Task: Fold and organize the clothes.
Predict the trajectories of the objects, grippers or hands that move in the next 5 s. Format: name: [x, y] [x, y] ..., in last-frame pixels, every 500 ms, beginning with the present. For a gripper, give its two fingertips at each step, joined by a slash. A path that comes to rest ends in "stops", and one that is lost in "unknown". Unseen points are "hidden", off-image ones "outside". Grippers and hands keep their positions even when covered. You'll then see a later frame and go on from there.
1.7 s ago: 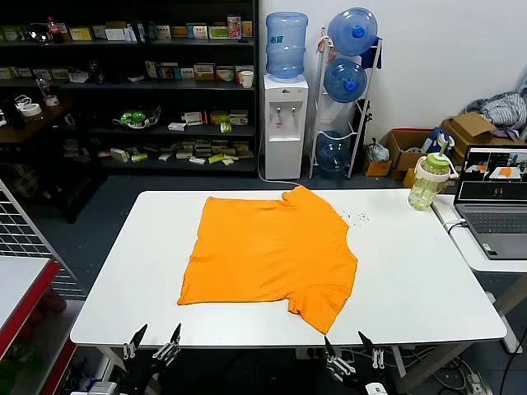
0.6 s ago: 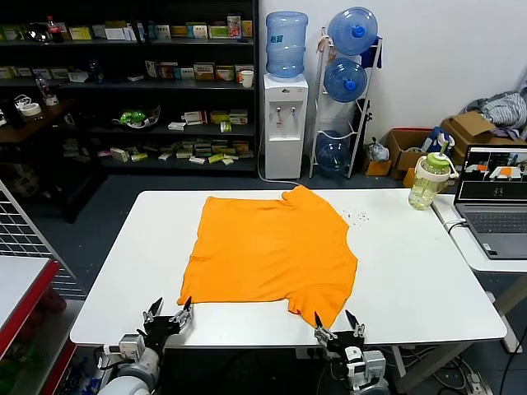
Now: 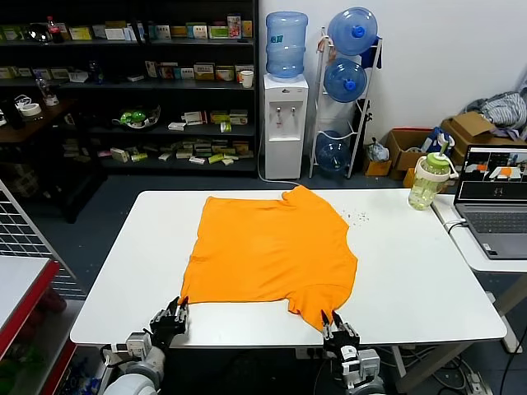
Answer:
orange T-shirt: [274, 253] [275, 261] [275, 265] [276, 266] [274, 255] [273, 253] [273, 253] [273, 253] [273, 253] [273, 255] [278, 270]
robot's left gripper: [178, 298]/[188, 298] [179, 298]/[181, 298] [169, 315]/[171, 315] [177, 295]/[179, 295] [180, 266]/[182, 266] [176, 263]/[187, 263] [171, 285]/[198, 284] [171, 288]/[198, 286] [181, 288]/[193, 287] [182, 284]/[183, 284] [178, 297]/[180, 297]
robot's right gripper: [333, 313]/[326, 313] [339, 314]/[336, 315] [354, 329]/[351, 329] [350, 287]/[348, 287] [335, 259]/[332, 259] [341, 255]/[325, 256] [364, 277]/[336, 279] [362, 288]/[338, 289] [358, 290]/[350, 291] [362, 287]/[359, 287] [369, 307]/[367, 307]

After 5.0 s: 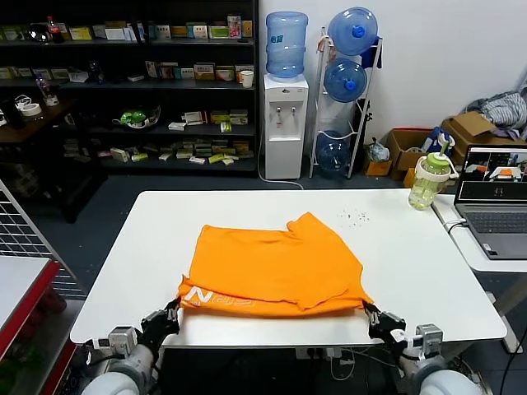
orange T-shirt: [278, 270] [278, 277] [278, 283] [278, 285] [278, 285] [278, 285] [278, 285] [278, 285] [278, 287] [278, 293] [279, 301]
robot's left gripper: [178, 297]/[180, 297] [177, 327]/[186, 326] [161, 288]/[189, 287] [178, 242]/[204, 240] [187, 237]/[211, 235] [197, 236]/[212, 236] [206, 241]/[208, 240] [205, 238]/[207, 238] [196, 242]/[198, 242] [196, 257]/[198, 257] [199, 279]/[201, 279]
robot's right gripper: [369, 307]/[367, 307] [383, 326]/[371, 327] [385, 276]/[356, 276] [352, 230]/[327, 229] [335, 230]/[311, 229] [331, 233]/[313, 232] [320, 235]/[316, 234] [320, 229]/[318, 229] [332, 233]/[330, 233] [346, 252]/[343, 252] [350, 269]/[347, 269]

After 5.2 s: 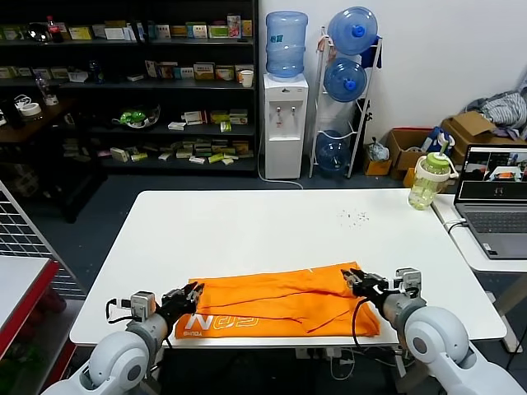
orange T-shirt: [279, 304] [279, 304] [279, 304] [278, 304] [266, 302] [203, 297] [190, 296] [193, 296] stops
robot's left gripper: [197, 284]/[204, 285] [186, 295]/[210, 298] [181, 305]/[208, 307] [192, 306]/[202, 306] [188, 298]/[190, 298] [128, 281]/[131, 281] [73, 264]/[76, 265] [149, 273]/[151, 273] [201, 278]/[204, 278] [208, 279]/[224, 277] [159, 280]/[187, 281]
robot's right gripper: [355, 272]/[344, 273] [371, 280]/[343, 282] [376, 286]/[346, 286] [377, 288]/[347, 289] [373, 285]/[343, 285] [363, 275]/[334, 276] [359, 275]/[330, 276] [362, 282]/[333, 283] [359, 285]/[330, 285] stops

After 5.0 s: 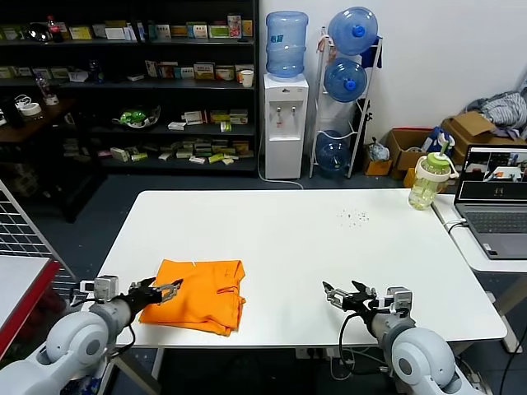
orange T-shirt: [196, 296] [196, 296] [196, 296] [196, 296] [162, 289] [128, 281] [116, 279] [185, 277] [256, 272] [285, 274] [291, 276]
robot's left gripper: [159, 280]/[187, 281] [141, 283]/[167, 287] [147, 287]/[167, 289] [159, 287]/[164, 287] [160, 277]/[161, 277] [109, 258]/[111, 258] [83, 250]/[85, 250] [198, 265]/[200, 265] [293, 250]/[295, 249] [315, 247]/[320, 246] [260, 239]/[279, 236]
robot's right gripper: [356, 284]/[327, 284] [359, 285]/[330, 285] [359, 286]/[330, 286] [359, 286]/[330, 286] [355, 284]/[327, 284] [350, 278]/[322, 279] [353, 279]/[325, 279] [366, 291]/[336, 290] [373, 297]/[343, 295] [376, 291]/[346, 289] [394, 270]/[364, 272]

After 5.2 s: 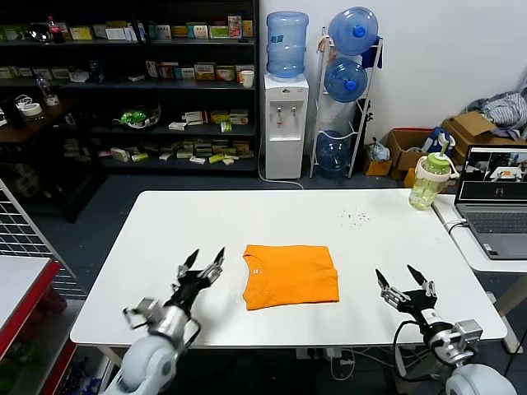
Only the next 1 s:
robot's left gripper: [212, 247]/[237, 245] [153, 264]/[183, 267] [146, 278]/[178, 282]
robot's right gripper: [409, 268]/[377, 271] [426, 272]/[392, 276] [424, 278]/[389, 282]

